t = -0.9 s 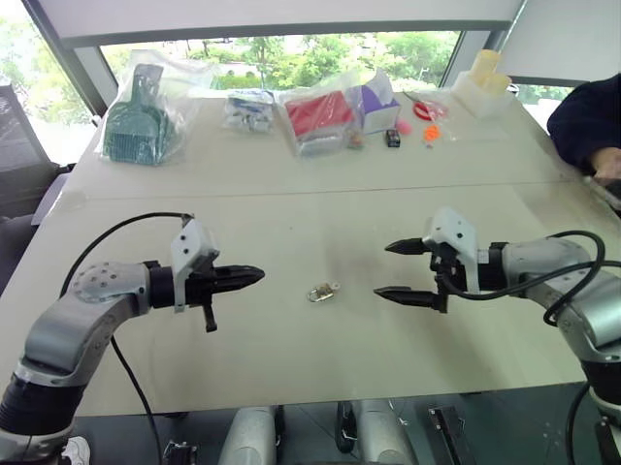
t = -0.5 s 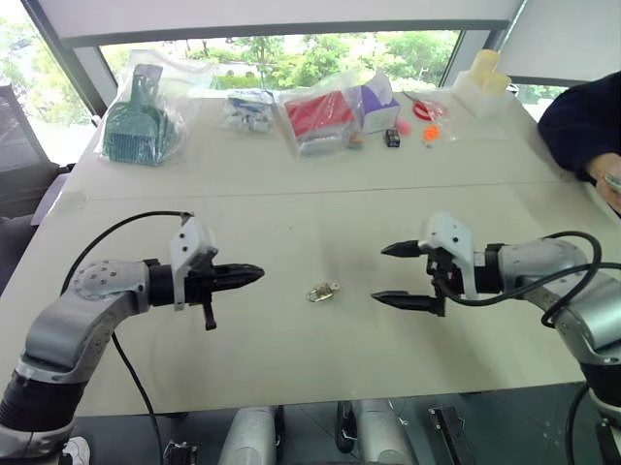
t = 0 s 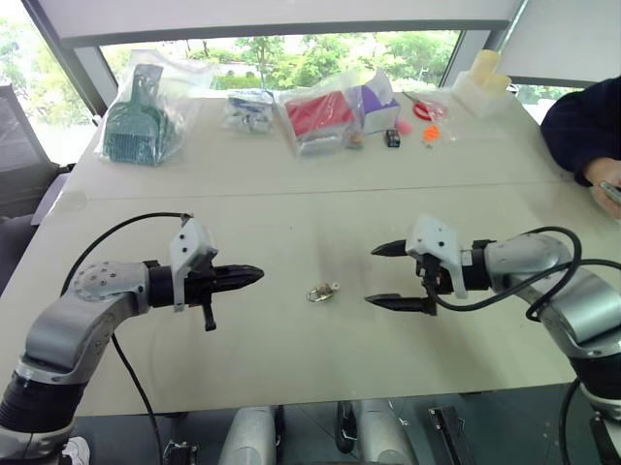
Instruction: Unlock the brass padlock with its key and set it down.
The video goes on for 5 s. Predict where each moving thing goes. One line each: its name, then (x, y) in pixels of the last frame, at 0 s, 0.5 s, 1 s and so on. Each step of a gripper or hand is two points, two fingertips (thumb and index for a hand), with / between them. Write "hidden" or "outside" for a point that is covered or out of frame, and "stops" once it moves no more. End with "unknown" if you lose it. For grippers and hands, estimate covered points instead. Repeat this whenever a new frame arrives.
brass padlock: (321, 293) (324, 293) (326, 292) (323, 292) (281, 263) (285, 235) (286, 232) stops
small silver key: (335, 287) (338, 287) (340, 287) (336, 288) (298, 261) (302, 234) (304, 232) stops
left gripper: (263, 272)/(264, 275) (290, 274)/(301, 298) (319, 268)/(334, 303) (329, 278)/(338, 298) (292, 256)/(296, 269) (297, 228)/(299, 241) (299, 226)/(300, 240) (299, 226)/(300, 241) (299, 227)/(300, 241) (298, 225)/(299, 239) (297, 222)/(298, 237)
right gripper: (371, 253)/(364, 298) (373, 253)/(365, 297) (377, 257)/(366, 302) (381, 260)/(367, 305) (361, 235)/(348, 282) (314, 240)/(314, 210) (302, 242)/(303, 204) (302, 239)/(303, 218) (302, 235)/(302, 232) (302, 241)/(299, 221) (302, 247)/(298, 208)
human hand: (602, 183)/(617, 209) (614, 190)/(617, 212) (614, 193)/(618, 215) (613, 193)/(616, 213) (615, 195)/(617, 215) (616, 193)/(616, 214) (616, 191)/(613, 213) (616, 189)/(611, 212) (615, 188)/(609, 211) (613, 187)/(607, 210) (611, 186)/(603, 210)

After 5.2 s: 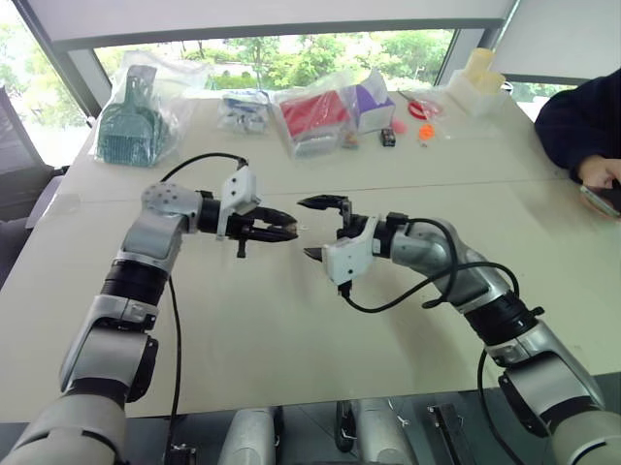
brass padlock: (285, 229) (283, 227) (278, 222) (277, 223) (278, 224) (279, 225) (279, 225) (286, 221) (305, 222) (302, 239) (302, 240)
small silver key: (303, 228) (301, 226) (294, 223) (294, 223) (294, 223) (295, 224) (295, 224) (300, 222) (318, 225) (316, 244) (317, 246)
left gripper: (297, 221)/(298, 236) (297, 219)/(297, 234) (293, 214)/(292, 231) (288, 213)/(290, 234) (279, 216)/(280, 226) (271, 222)/(272, 225) (270, 224)/(271, 227) (261, 218)/(262, 221) (254, 229)/(255, 232) (256, 235)/(256, 238) (257, 240)/(258, 243)
right gripper: (303, 250)/(297, 202) (292, 238)/(289, 206) (284, 224)/(285, 219) (284, 224)/(285, 218) (285, 225)/(286, 219) (285, 226)/(286, 219) (286, 227)/(286, 220) (292, 224)/(292, 218) (311, 228)/(309, 217) (315, 254)/(316, 226) (327, 264)/(332, 220)
human hand: (610, 186)/(602, 209) (613, 189)/(604, 211) (612, 189)/(604, 212) (612, 180)/(599, 210) (612, 170)/(594, 206) (613, 163)/(591, 205) (614, 165)/(592, 206) (613, 164)/(590, 206) (608, 174)/(584, 205) (603, 190)/(580, 203) (603, 188)/(577, 201)

